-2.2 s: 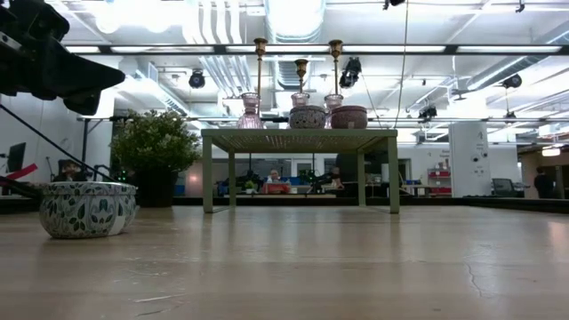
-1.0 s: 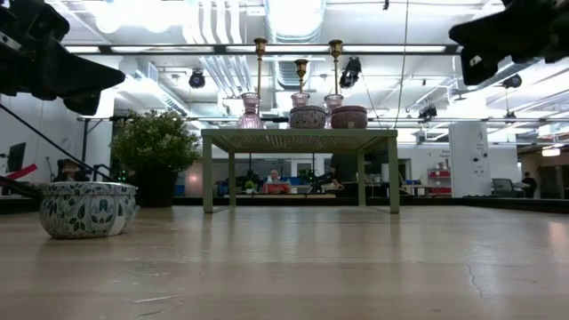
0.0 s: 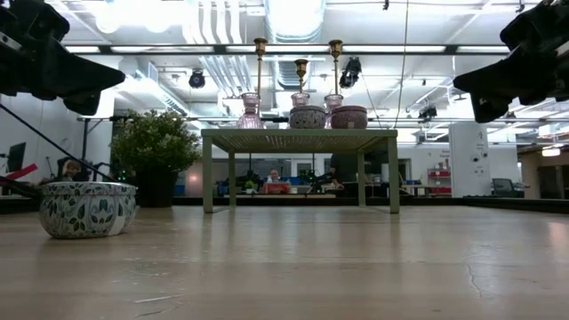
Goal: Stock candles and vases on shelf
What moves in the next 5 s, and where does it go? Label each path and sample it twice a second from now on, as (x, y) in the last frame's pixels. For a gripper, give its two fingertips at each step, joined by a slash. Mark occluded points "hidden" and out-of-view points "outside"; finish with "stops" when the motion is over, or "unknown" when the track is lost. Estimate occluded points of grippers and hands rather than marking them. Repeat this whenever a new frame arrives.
leaf-patterned candle tin: (88, 210) (88, 210) (88, 210) (88, 210) (88, 210) (88, 210) (86, 210) (85, 210) (104, 191) (155, 143) (201, 104)
robot's left gripper: (121, 84)/(120, 83) (121, 84)/(120, 83) (129, 53)/(128, 51) outside (147, 57)/(111, 15) (128, 133)/(80, 117) (117, 182)/(54, 180) (120, 198)/(62, 203) (118, 195)/(69, 198) (165, 134)/(144, 124) (203, 110)/(212, 95)

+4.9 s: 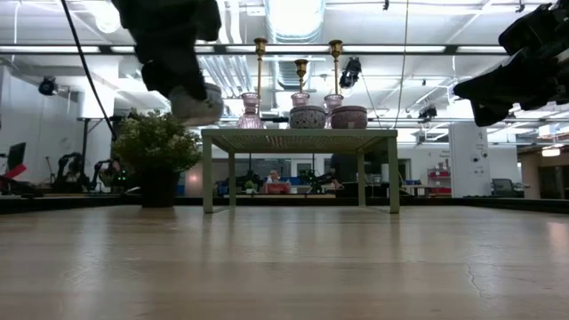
leaf-patterned candle tin: (196, 105) (221, 100) (236, 111) (241, 119) stops
robot's left gripper: (199, 110)/(204, 94) (217, 103)/(232, 90) (228, 114)/(245, 105) (230, 121)/(248, 114) (233, 120)/(253, 112) (235, 112)/(255, 103) (224, 88)/(237, 79) (214, 42)/(214, 42) (170, 54)/(169, 53) (140, 73)/(139, 72) (126, 69)/(125, 69)

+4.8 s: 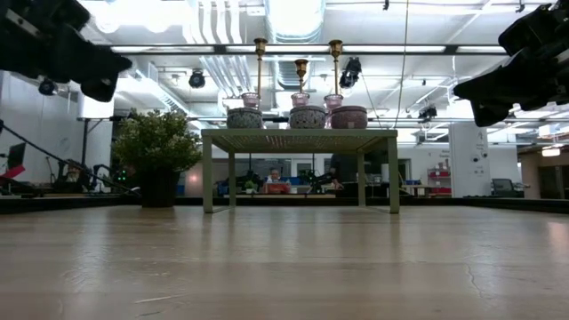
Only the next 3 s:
robot's left gripper: (130, 68)/(130, 68) (128, 77)/(127, 77) (131, 83)/(131, 83) stops

